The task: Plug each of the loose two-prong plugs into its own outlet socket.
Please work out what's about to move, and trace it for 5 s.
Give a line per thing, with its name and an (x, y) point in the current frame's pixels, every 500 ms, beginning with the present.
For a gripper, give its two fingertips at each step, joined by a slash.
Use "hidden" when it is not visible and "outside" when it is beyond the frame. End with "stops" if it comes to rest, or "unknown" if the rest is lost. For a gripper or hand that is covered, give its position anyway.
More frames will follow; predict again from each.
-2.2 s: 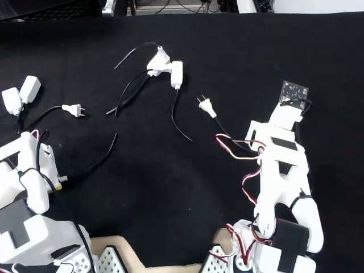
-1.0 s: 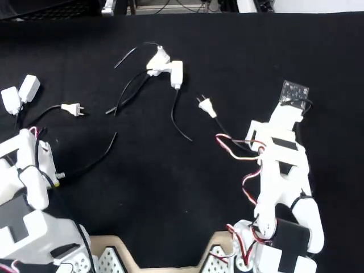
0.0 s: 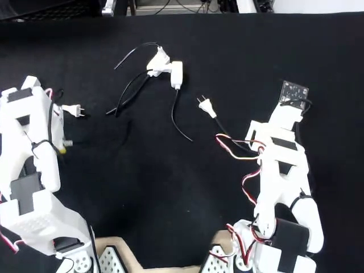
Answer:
white two-prong plug with black cord: (63, 143) (78, 108) hidden hidden hidden hidden hidden (121, 58) stops
left gripper: (63, 150)/(63, 136) (76, 114)/(80, 101) (94, 84)/(102, 73) (112, 62)/(123, 58) (112, 56)/(134, 57) (74, 61)/(91, 58) (28, 69)/(35, 59) (5, 78)/(13, 67) (18, 91)/(42, 85) (22, 89)/(39, 89) (34, 86)/(50, 85)

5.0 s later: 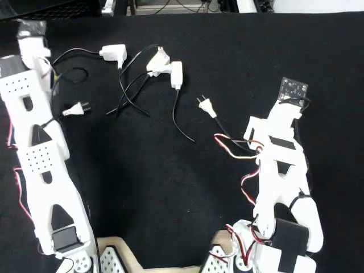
left gripper: (34, 86)/(50, 85) (61, 74)/(78, 74) (97, 128)/(112, 132) (119, 159)/(134, 166) (122, 159)/(139, 166) (127, 160)/(148, 170) (133, 161)/(158, 174) (96, 149)/(123, 155) (66, 145)/(94, 144) (63, 146)/(91, 142) (46, 157)/(68, 148)
right gripper: (263, 136)/(276, 140) (263, 136)/(276, 140) (263, 136)/(276, 140) (263, 136)/(276, 140) (263, 136)/(276, 140) (263, 136)/(276, 140) (263, 136)/(276, 140) (243, 132)/(258, 132) (212, 124)/(231, 120) (202, 115)/(217, 110) (173, 125)/(184, 118)

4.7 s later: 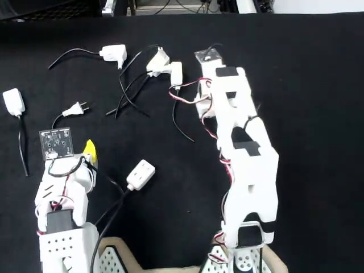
left gripper: (62, 144)/(90, 139) (36, 166)/(53, 154) (10, 188)/(16, 169) (0, 184)/(13, 165) (20, 159)/(44, 146) (45, 143)/(74, 131) (58, 149)/(86, 133) (67, 164)/(91, 143) (74, 172)/(89, 150) (74, 172)/(87, 148) (83, 178)/(91, 153)
right gripper: (202, 112)/(216, 107) (153, 133)/(163, 125) (103, 154)/(111, 143) (92, 148)/(102, 134) (141, 117)/(154, 107) (171, 110)/(184, 103) (173, 115)/(186, 108) stops

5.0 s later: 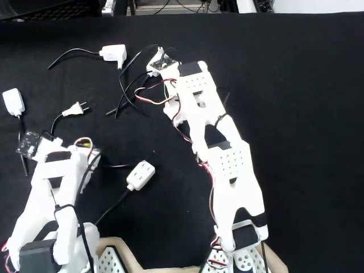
white two-prong plug with black cord: (78, 165) (75, 172) (73, 172) (73, 173) (73, 173) (73, 174) (80, 162) (99, 131) (114, 106) (130, 102) hidden
left gripper: (83, 178)/(91, 153) (77, 182)/(84, 157) (71, 183)/(76, 157) (71, 182)/(74, 158) (71, 182)/(74, 162) (71, 182)/(73, 166) (77, 168)/(82, 155) (94, 133)/(104, 123) (109, 100)/(123, 97) (129, 90)/(144, 93) (165, 101)/(179, 109)
right gripper: (175, 115)/(187, 109) (175, 115)/(187, 109) (175, 115)/(187, 109) (175, 116)/(187, 109) (175, 116)/(187, 109) (174, 116)/(186, 110) (180, 112)/(192, 106) (193, 104)/(206, 99) (207, 101)/(220, 99) (223, 97)/(236, 97) (233, 87)/(246, 89)

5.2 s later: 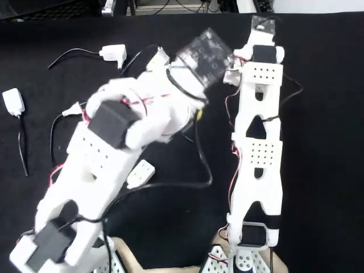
white two-prong plug with black cord: hidden (169, 115) (152, 125) (135, 135) (140, 135) hidden hidden hidden (143, 150) (143, 149) (139, 145)
left gripper: (182, 107)/(197, 116) (161, 109)/(179, 123) (144, 120)/(162, 131) (126, 131)/(145, 138) (132, 130)/(150, 141) (134, 132)/(151, 144) (137, 138)/(153, 151) (139, 142)/(154, 156) (139, 143)/(153, 156) (139, 142)/(153, 155) (135, 139)/(149, 150)
right gripper: (235, 81)/(249, 84) (238, 78)/(251, 81) (215, 83)/(230, 82) (192, 88)/(208, 84) (161, 137)/(173, 126) (144, 164)/(153, 150) (143, 164)/(153, 151) (151, 156)/(161, 144) (156, 151)/(166, 139) (156, 149)/(165, 138) (165, 145)/(176, 134)

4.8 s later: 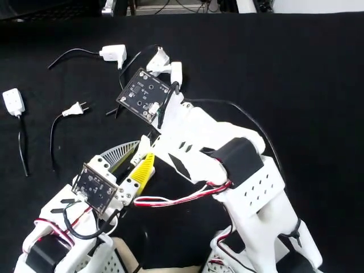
white two-prong plug with black cord: (143, 148) (134, 142) (125, 136) (119, 132) hidden hidden (140, 160) hidden hidden hidden hidden
left gripper: (139, 141)/(153, 154) (129, 136)/(143, 146) (119, 131)/(134, 138) (115, 133)/(131, 138) (122, 145)/(137, 151) (129, 156)/(144, 162) (136, 157)/(150, 163) (141, 160)/(155, 168) stops
right gripper: (155, 148)/(165, 136) (180, 139)/(192, 129) (205, 130)/(218, 122) (221, 128)/(235, 121) (223, 135)/(237, 131) (226, 141)/(240, 139) stops

